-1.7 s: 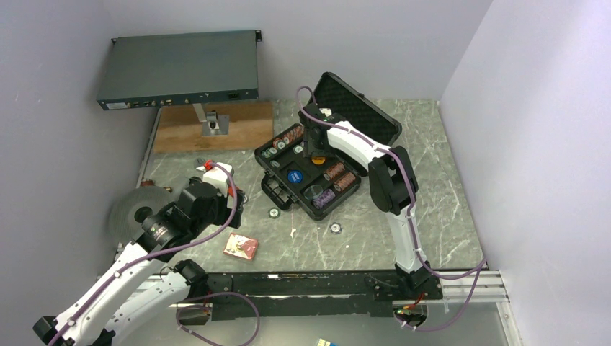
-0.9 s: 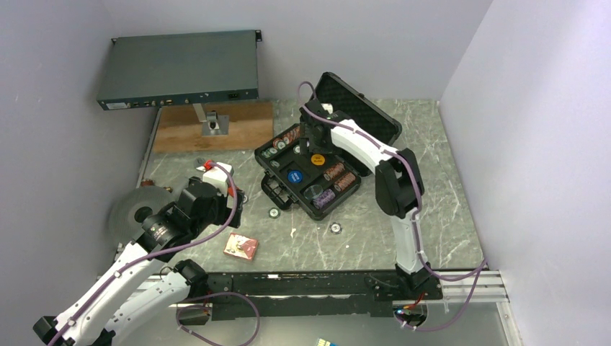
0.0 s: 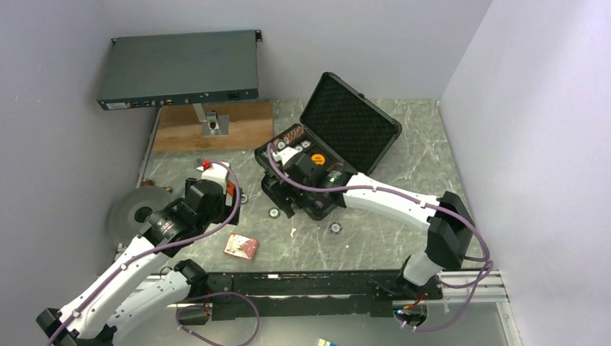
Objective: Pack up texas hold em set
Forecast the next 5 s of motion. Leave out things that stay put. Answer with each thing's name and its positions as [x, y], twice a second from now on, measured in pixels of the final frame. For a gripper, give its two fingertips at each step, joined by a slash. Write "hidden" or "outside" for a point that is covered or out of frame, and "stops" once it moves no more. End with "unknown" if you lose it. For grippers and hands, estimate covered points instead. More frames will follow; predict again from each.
red card deck box: [242, 247] [242, 247] [242, 247] [242, 247] [242, 248] [242, 248] [245, 248] [253, 246] [268, 228] [287, 198] [306, 168]
robot's left gripper: [206, 201]/[236, 207] [183, 203]/[214, 199] [172, 204]/[204, 195] [155, 210]/[185, 193] [154, 211]/[183, 194] [154, 211]/[183, 194] [153, 211]/[183, 194] [153, 211]/[183, 194] [158, 208]/[189, 194] [187, 196]/[217, 194] [195, 195]/[224, 196]
robot's right gripper: [285, 208]/[307, 191] [261, 230]/[275, 205] [251, 256]/[258, 228] [243, 265]/[250, 238] [237, 261]/[244, 237] [234, 259]/[243, 236] [235, 257]/[244, 235] [242, 253]/[250, 235] [260, 229]/[270, 212] [291, 174]/[306, 162] [305, 156]/[319, 146]

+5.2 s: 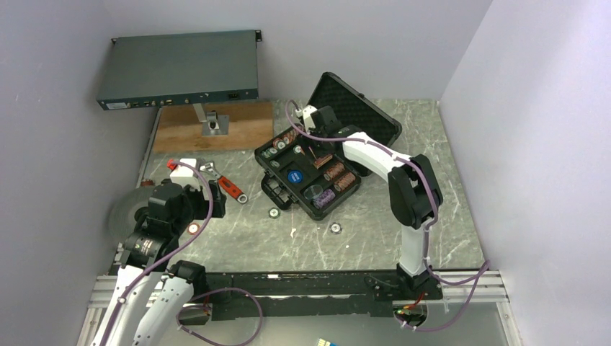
robot's right gripper: [307, 157]/[321, 148] [310, 158]/[323, 149] [310, 158]/[324, 148] [311, 159]/[325, 150] [311, 160]/[325, 151] [307, 159]/[324, 148] [321, 147]/[327, 144] [325, 147]/[330, 146] [319, 151]/[323, 149] [322, 155]/[328, 153] [313, 157]/[330, 150]

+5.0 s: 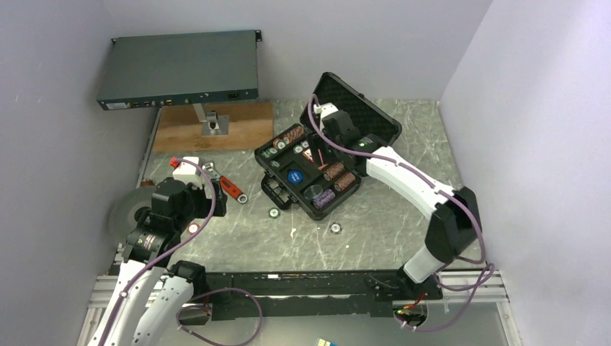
robot's right gripper: [314, 159]/[332, 152] [327, 202]/[349, 198] [330, 222]/[349, 222] [328, 225]/[345, 224] [329, 228]/[345, 227] [329, 230]/[342, 228] [328, 233]/[338, 231] [327, 231]/[337, 229] [331, 232]/[340, 231] [333, 234]/[348, 231] [328, 227]/[346, 225]

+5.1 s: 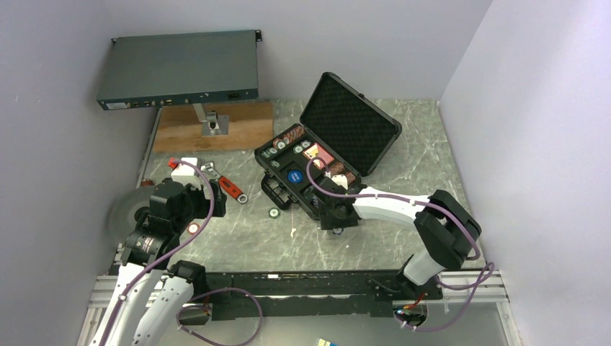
purple and white poker chip: [337, 229] [337, 229] [336, 230] [334, 230] [329, 237] [327, 239] [327, 239] hidden hidden hidden hidden
robot's right gripper: [327, 227]/[344, 225] [328, 227]/[344, 226] [328, 230]/[343, 228] [330, 230]/[340, 229] [338, 235]/[348, 233] [330, 228]/[345, 225] [313, 241]/[334, 236] [319, 243]/[330, 240] [319, 241]/[329, 239] [325, 240]/[330, 239] [324, 237]/[344, 233]

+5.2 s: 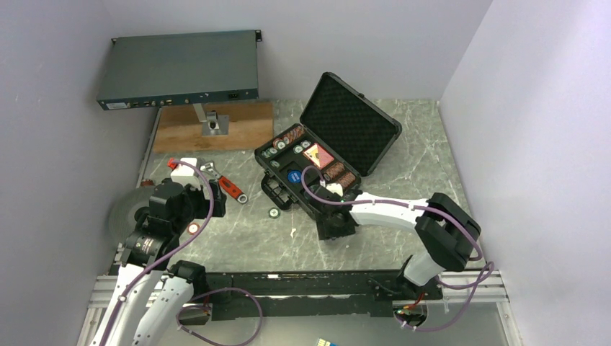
robot's left gripper: [195, 194]/[225, 196] [195, 194]/[225, 196] [195, 194]/[225, 196] [200, 193]/[229, 195] [248, 200]/[272, 207] [265, 206]/[286, 218] [270, 204]/[284, 212] [267, 208]/[282, 214] [269, 209]/[278, 212] [271, 217]/[276, 218] [266, 218]/[286, 228]
robot's right gripper: [325, 237]/[342, 234] [330, 238]/[339, 236] [329, 232]/[331, 231] [317, 222]/[341, 216] [341, 171]/[368, 171] [345, 157]/[374, 156] [341, 161]/[369, 159] [338, 163]/[365, 161] stops

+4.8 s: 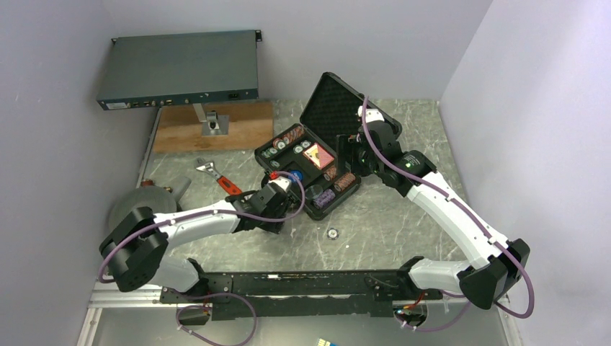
robot's left gripper: [264, 219]/[279, 226] [269, 218]/[286, 229] [271, 218]/[283, 226] [272, 219]/[280, 224] [274, 213]/[281, 218] [270, 217]/[286, 228] [273, 218]/[285, 226] [275, 220]/[284, 225] [272, 214]/[280, 220] [278, 196]/[288, 201] [257, 186]/[275, 192]
robot's right gripper: [337, 163]/[364, 161] [336, 162]/[363, 160] [336, 163]/[363, 161] [336, 163]/[363, 161] [336, 163]/[363, 160] [335, 164]/[362, 162] [336, 165]/[362, 162] [336, 166]/[362, 163] [336, 166]/[362, 163] [336, 166]/[362, 163] [324, 171]/[349, 168]

